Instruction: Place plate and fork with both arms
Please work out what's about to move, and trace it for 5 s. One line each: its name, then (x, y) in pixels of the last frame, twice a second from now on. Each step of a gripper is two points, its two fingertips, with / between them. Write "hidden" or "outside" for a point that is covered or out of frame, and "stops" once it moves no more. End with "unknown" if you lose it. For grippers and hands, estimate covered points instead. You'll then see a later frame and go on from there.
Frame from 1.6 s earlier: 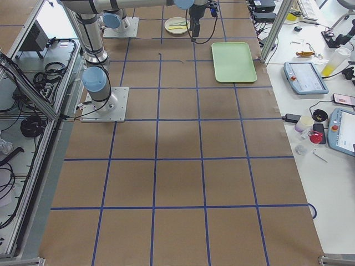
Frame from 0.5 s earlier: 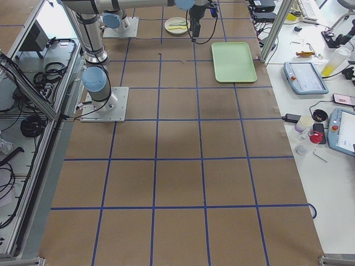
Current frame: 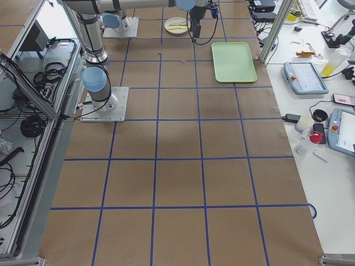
robot's left gripper: outside/(192, 4) outside/(192, 3) outside/(192, 1) outside outside (181, 3)/(183, 7) (177, 11)/(178, 15) (174, 16)/(175, 19) stops

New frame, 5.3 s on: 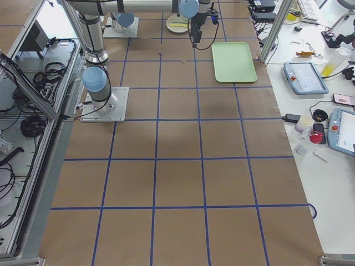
white round plate: (179, 24) (183, 23) (188, 22) (200, 24) (216, 31) (228, 39) (231, 47) (232, 54) (231, 58) stops
yellow plastic fork: (180, 25) (184, 25) (188, 24) (201, 27) (217, 35) (228, 43) (232, 51) (233, 58) (233, 61) stops
pale green spoon: (179, 22) (183, 21) (188, 20) (200, 23) (216, 31) (227, 40) (231, 48) (232, 55) (231, 58) stops
robot's left gripper: (178, 16)/(178, 16) (179, 14)/(179, 14) (184, 13)/(184, 13) (194, 18)/(194, 18) (207, 26)/(208, 26) (221, 34)/(221, 34) (224, 43)/(224, 43) (224, 47)/(225, 48) (224, 50)/(224, 51) (224, 47)/(226, 49) (218, 28)/(221, 34)
robot's right gripper: (192, 37)/(194, 47) (192, 37)/(194, 47) (192, 37)/(194, 47) (192, 37)/(194, 47) (191, 37)/(194, 47) (191, 37)/(194, 47) (191, 37)/(193, 47) (191, 37)/(193, 47) (191, 37)/(193, 47) (192, 36)/(195, 46) (204, 40)/(207, 50)

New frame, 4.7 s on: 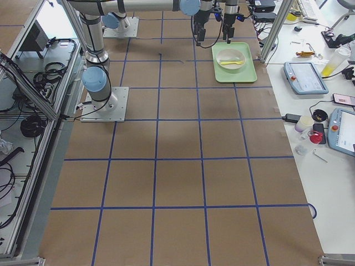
robot's left gripper: (224, 41)/(227, 45) (214, 23)/(217, 30) (203, 7)/(205, 15) (195, 1)/(196, 9) (193, 1)/(194, 9) (191, 4)/(192, 12) stops
robot's right gripper: (195, 36)/(198, 46) (208, 42)/(210, 53) (214, 47)/(217, 58) (222, 50)/(224, 58) (228, 51)/(230, 59) (230, 55)/(232, 60) (230, 59)/(231, 64) (230, 61)/(231, 66) stops

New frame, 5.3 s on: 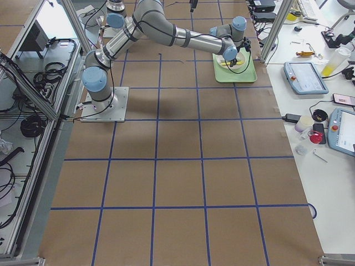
yellow plastic fork: (231, 63) (231, 63) (231, 63) (231, 63) (231, 64) (232, 62) (232, 63) (233, 66) (233, 69) (232, 71) (232, 73)
robot's right gripper: (230, 61)/(231, 67) (230, 61)/(231, 67) (230, 61)/(231, 67) (229, 62)/(231, 68) (228, 63)/(229, 68) (229, 64)/(229, 65) (230, 58)/(230, 59) (232, 63)/(232, 64) (230, 69)/(230, 70) (230, 72)/(230, 73) (230, 68)/(232, 76)

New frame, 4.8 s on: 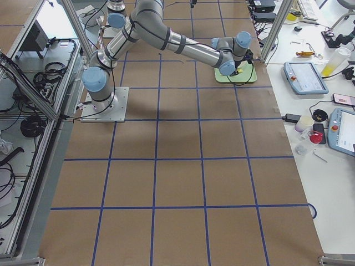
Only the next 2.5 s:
robot's left gripper: (191, 0)/(192, 8) outside/(192, 8) outside/(194, 1) outside stops
robot's right gripper: (229, 71)/(231, 75) (226, 61)/(229, 73) (211, 53)/(215, 63) (203, 43)/(207, 54) (196, 38)/(200, 49) (194, 39)/(197, 50)

